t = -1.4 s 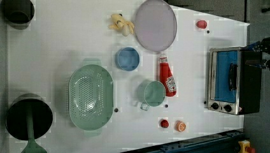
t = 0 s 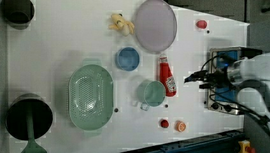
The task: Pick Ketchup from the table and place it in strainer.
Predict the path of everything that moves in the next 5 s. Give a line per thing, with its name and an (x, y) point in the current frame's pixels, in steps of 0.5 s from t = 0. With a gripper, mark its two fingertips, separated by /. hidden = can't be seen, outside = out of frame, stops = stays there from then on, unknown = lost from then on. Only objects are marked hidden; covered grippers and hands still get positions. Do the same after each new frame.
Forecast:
red ketchup bottle: (167, 77) (167, 77) (167, 77) (166, 78) (171, 78) (194, 71) (190, 66) (129, 87) (108, 94) (92, 98) (91, 98)
black robot gripper: (184, 81)/(199, 87) (174, 82)/(186, 83) (165, 83)/(176, 82) (162, 84)/(173, 82) (166, 84)/(176, 82) (185, 79)/(195, 80) (178, 76)/(188, 80) (119, 96)/(128, 101) (98, 103)/(107, 106) (87, 104)/(97, 106) (107, 95)/(115, 97)

